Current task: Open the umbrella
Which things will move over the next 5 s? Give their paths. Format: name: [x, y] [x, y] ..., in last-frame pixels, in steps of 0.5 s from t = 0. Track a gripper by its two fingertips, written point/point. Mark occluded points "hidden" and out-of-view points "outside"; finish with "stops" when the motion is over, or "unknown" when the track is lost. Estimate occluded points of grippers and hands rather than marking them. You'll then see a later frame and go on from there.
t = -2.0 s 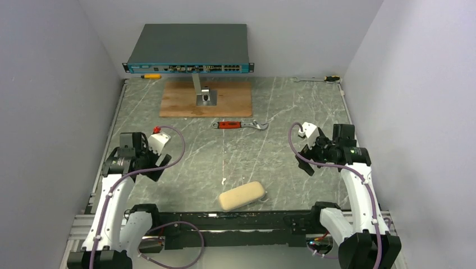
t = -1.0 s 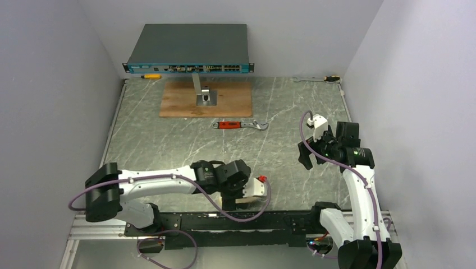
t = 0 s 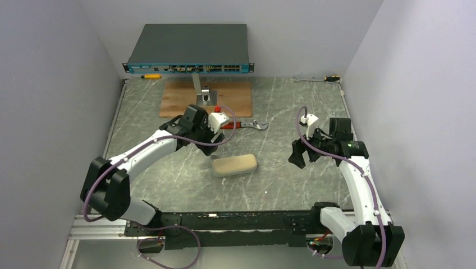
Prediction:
beige zippered case: [234, 165] [242, 163] [246, 162] [246, 161] [247, 162] [248, 162] [248, 162] [248, 162] [249, 161] [252, 159] [254, 157]
robot's left gripper: [206, 137]/[216, 149] [226, 161]/[229, 166] [218, 167]/[219, 178] [222, 172]/[221, 179] [235, 169]/[233, 177] [230, 174]/[229, 182] [235, 182]/[235, 189] [237, 172]/[237, 178] [238, 176]/[238, 176] [242, 184]/[242, 184] [233, 169]/[233, 169]
robot's right gripper: [289, 159]/[303, 147] [279, 166]/[288, 148] [263, 157]/[273, 147] [255, 164]/[266, 162] [249, 155]/[261, 154] [251, 156]/[256, 156] [251, 156]/[256, 155] [252, 156]/[256, 155] [252, 156]/[256, 156] [254, 155]/[258, 156] [272, 146]/[280, 141]

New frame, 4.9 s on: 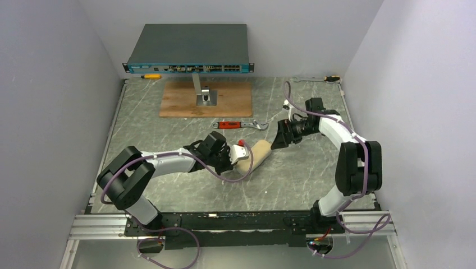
beige zippered case: [254, 157] [255, 157] [257, 158] [259, 160] [258, 157] [258, 157] [258, 157] [258, 157] [258, 158] [257, 158] [267, 154]
robot's left gripper: [233, 169]/[233, 169] [235, 168]/[235, 168] [236, 167]/[236, 167] [243, 175]/[243, 175] [237, 148]/[237, 148] [238, 152]/[238, 152] [233, 152]/[235, 159] [236, 149]/[238, 158] [238, 153]/[239, 153] [253, 176]/[253, 176] [253, 173]/[253, 173]
robot's right gripper: [271, 148]/[280, 144] [263, 148]/[265, 137] [260, 155]/[264, 142] [260, 153]/[270, 145] [265, 158]/[275, 153] [254, 150]/[264, 147] [255, 152]/[259, 151] [254, 153]/[258, 152] [254, 153]/[258, 153] [254, 153]/[258, 154] [269, 147]/[274, 151]

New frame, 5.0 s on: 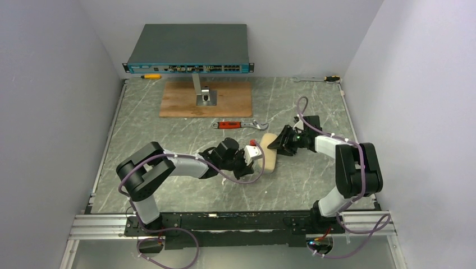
robot's left gripper: [254, 172]/[254, 172] [245, 165]/[245, 165] [245, 160]/[245, 160] [244, 168]/[244, 168] [252, 176]/[252, 176] [231, 160]/[238, 174] [241, 153]/[245, 164] [245, 163]/[245, 163] [245, 168]/[245, 168] [244, 169]/[244, 169] [259, 171]/[259, 171]
robot's right gripper: [269, 147]/[275, 151] [280, 142]/[293, 141] [264, 147]/[272, 137] [271, 152]/[273, 150] [270, 153]/[271, 153] stops

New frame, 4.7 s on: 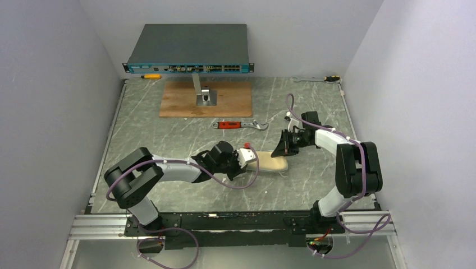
lavender and black folding umbrella: hidden hidden hidden [260, 161] [260, 162] [261, 164] [263, 171] [263, 177] [263, 177] [263, 177] [265, 168]
robot's left gripper: [246, 172]/[246, 172] [265, 172]/[265, 172] [248, 156]/[254, 175] [224, 141]/[233, 156] [241, 148]/[242, 152] [249, 155]/[249, 156] [249, 165]/[250, 170] [246, 181]/[244, 195] [260, 157]/[258, 172] [257, 165]/[253, 181] [257, 172]/[257, 173]
robot's right gripper: [273, 155]/[274, 155] [270, 154]/[271, 154] [271, 150]/[274, 150] [262, 164]/[263, 163] [261, 168]/[262, 167] [263, 164]/[264, 164] [266, 163]/[268, 161] [268, 164]/[271, 162] [267, 164]/[269, 163] [267, 165]/[268, 163] [270, 161]/[273, 159]

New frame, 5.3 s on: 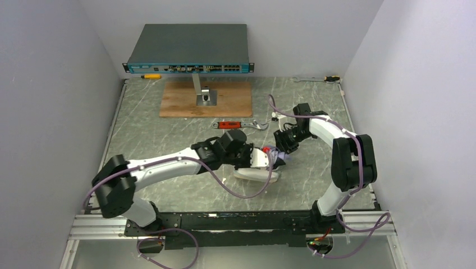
beige zippered case: [257, 166] [257, 166] [257, 166] [257, 166] [272, 151] [298, 125] stops
lavender and black folding umbrella: [269, 157] [238, 119] [163, 117] [157, 134] [165, 141] [191, 150] [210, 149] [219, 141] [222, 143] [228, 153] [228, 154]
robot's left gripper: [255, 158]/[255, 161] [227, 127]/[228, 131] [157, 128]/[161, 130] [150, 142]/[154, 142] [161, 149]/[165, 151] [183, 155]/[185, 159] [201, 152]/[202, 156] [208, 137]/[208, 141] [213, 138]/[213, 143] [214, 153]/[213, 159] [216, 155]/[215, 160]
robot's right gripper: [275, 158]/[278, 157] [269, 160]/[276, 153] [235, 171]/[240, 154] [225, 185]/[224, 166] [269, 167]/[269, 149] [302, 140]/[308, 124] [284, 143]/[294, 129] [253, 142]/[258, 132] [254, 141]/[260, 126] [254, 150]/[256, 131] [243, 164]/[243, 147]

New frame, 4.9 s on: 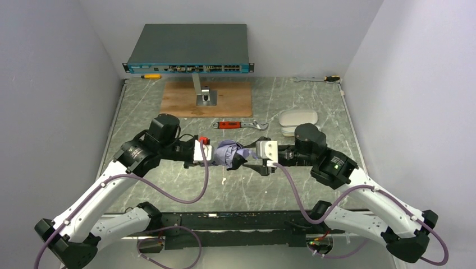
lavender and black folding umbrella: [228, 154] [228, 154] [228, 155] [229, 157] [236, 161] [234, 156] [233, 154] [230, 150] [231, 146] [230, 147] [225, 151]
robot's left gripper: [215, 155]/[215, 160] [215, 156]/[215, 161] [217, 156]/[216, 161] [216, 154]/[216, 165] [222, 135]/[223, 162] [235, 128]/[235, 151] [238, 138]/[238, 141] [229, 129]/[230, 133] [228, 111]/[229, 116] [206, 107]/[208, 111] [193, 123]/[196, 126]
robot's right gripper: [243, 164]/[243, 147] [249, 163]/[249, 147] [245, 159]/[245, 147] [242, 159]/[242, 150] [240, 158]/[241, 150] [239, 142]/[241, 134] [237, 141]/[239, 133] [248, 142]/[259, 119] [230, 146]/[238, 127] [238, 154]/[238, 154] [238, 169]/[243, 149]

